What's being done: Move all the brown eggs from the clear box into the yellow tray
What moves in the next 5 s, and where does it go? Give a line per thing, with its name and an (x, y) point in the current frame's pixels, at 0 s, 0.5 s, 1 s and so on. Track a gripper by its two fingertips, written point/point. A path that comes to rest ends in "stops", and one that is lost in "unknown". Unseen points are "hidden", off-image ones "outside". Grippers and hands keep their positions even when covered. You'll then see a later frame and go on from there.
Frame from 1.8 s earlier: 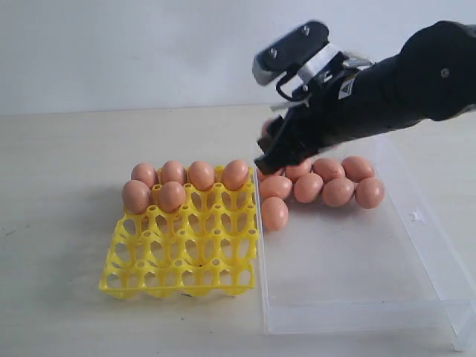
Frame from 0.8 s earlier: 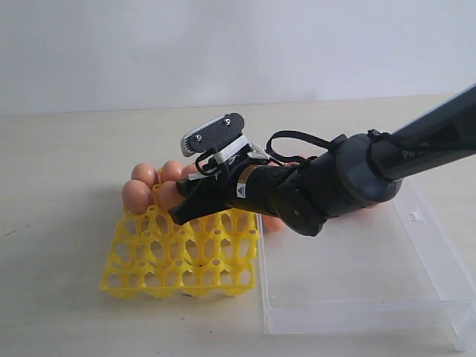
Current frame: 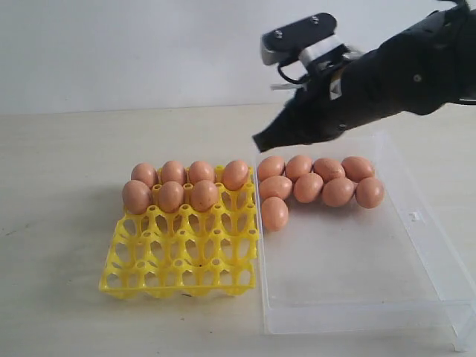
brown egg: (274, 213) (274, 213) (275, 213) (278, 210) hidden (234, 130) hidden (231, 196) stops
robot's right gripper: (279, 128)/(281, 126) (296, 183)/(337, 182) (261, 204)/(297, 201) (261, 211)/(291, 207) (271, 173)/(301, 165) (221, 127)/(252, 117) (218, 174)/(246, 162) (212, 177)/(250, 160) (312, 97)/(313, 96) (352, 172)/(391, 170) (357, 182)/(396, 182)

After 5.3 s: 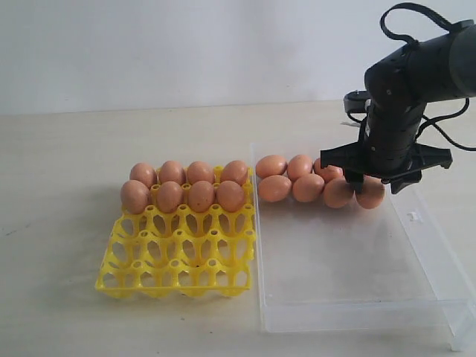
brown egg: (370, 193) hidden hidden (153, 109) (124, 174) (122, 186) (121, 197) (123, 206) (124, 214) (126, 219) (126, 219)
robot's right gripper: (356, 188)/(394, 188) (350, 198)/(383, 198) (290, 99)/(322, 95) (118, 155)/(146, 135) (113, 198)/(138, 181) (106, 215)/(132, 199) (111, 212)/(139, 200) (115, 223)/(141, 208) (116, 219)/(145, 205) (122, 208)/(157, 192) (325, 152)/(329, 150)

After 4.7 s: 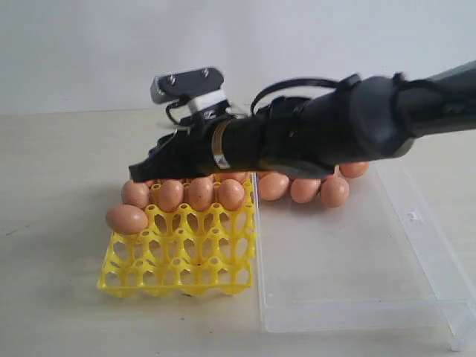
brown egg: (334, 192) (334, 192) (336, 193) (341, 193) (285, 146) (189, 149) (155, 192) (152, 194) (161, 213) (164, 220) (164, 220)
robot's right gripper: (148, 161)/(166, 154) (349, 173)/(382, 166) (322, 174)/(355, 180) (325, 195)/(356, 202) (281, 140)/(311, 136) (138, 157)/(168, 141) (137, 206)/(164, 192) (134, 206)/(161, 197) (130, 207)/(164, 197) (162, 115)/(174, 114) (330, 173)/(346, 171)

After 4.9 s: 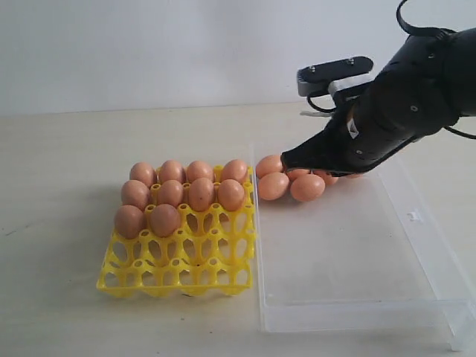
brown egg: (325, 170) (325, 170) (326, 171) (327, 172) (305, 169) (210, 161) (199, 203) hidden (197, 216) stops
robot's right gripper: (327, 166)/(334, 165) (318, 160)/(350, 160) (316, 157)/(346, 151) (310, 166)/(338, 159) (319, 169)/(348, 162) (185, 167)/(215, 154) (181, 202)/(209, 192) (168, 200)/(196, 193) (179, 194)/(214, 187) (320, 173)/(355, 170) (303, 171)/(336, 197)

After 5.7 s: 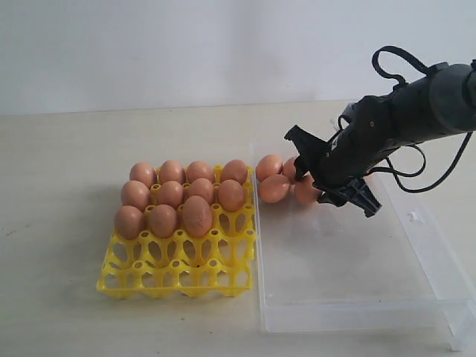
brown egg: (308, 190) (233, 128) (219, 195) (227, 200) (229, 207) (231, 214) (233, 219) stops
brown egg: (295, 170) (299, 171) (299, 171) hidden hidden hidden (299, 171) (301, 172) (306, 168) (303, 136) (161, 164)
robot's right gripper: (299, 177)/(321, 198) (215, 135)/(244, 126) (205, 200)/(231, 188) (214, 205)/(241, 193) (224, 171)/(252, 160) (322, 164)/(328, 164) (307, 152)/(342, 157) (292, 152)/(324, 162) (292, 167)/(318, 176) (281, 128)/(310, 130) (139, 171)/(169, 156)

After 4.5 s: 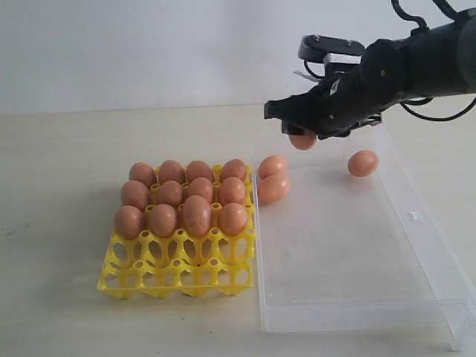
brown egg: (303, 136) (161, 164) (119, 217) (119, 233) (120, 248) stops
brown egg: (274, 188) hidden (274, 188) (274, 188) (274, 188) (274, 188) (274, 188) (274, 188) (272, 187) (271, 187) (210, 150)
robot's right gripper: (281, 128)/(310, 130) (139, 171)/(169, 156) (95, 223)/(126, 208) (87, 225)/(119, 212) (83, 230)/(119, 217) (208, 168)/(248, 155) (284, 140)/(319, 149) (275, 159)/(303, 182) (267, 172)/(293, 194) (265, 172)/(288, 191) (213, 126)/(244, 122)

